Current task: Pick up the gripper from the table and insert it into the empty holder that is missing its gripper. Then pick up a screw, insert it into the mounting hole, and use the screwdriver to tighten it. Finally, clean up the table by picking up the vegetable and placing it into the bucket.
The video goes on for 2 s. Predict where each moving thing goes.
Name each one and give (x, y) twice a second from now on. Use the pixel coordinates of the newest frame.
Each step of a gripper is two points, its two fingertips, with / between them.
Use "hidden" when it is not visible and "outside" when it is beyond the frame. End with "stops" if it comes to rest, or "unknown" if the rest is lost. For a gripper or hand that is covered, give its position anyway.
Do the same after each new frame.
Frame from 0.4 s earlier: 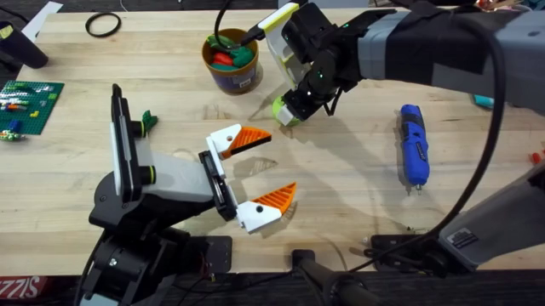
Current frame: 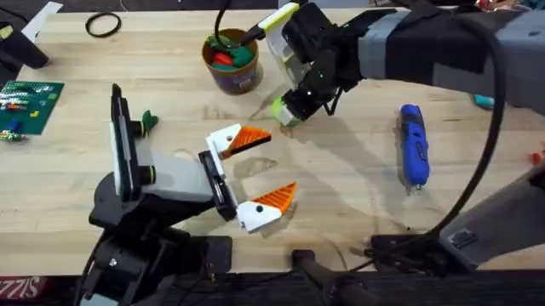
right gripper: (282, 122)/(284, 90) (268, 129)/(278, 94) (266, 127)/(276, 92) (271, 123)/(277, 94) (277, 120)/(279, 96)

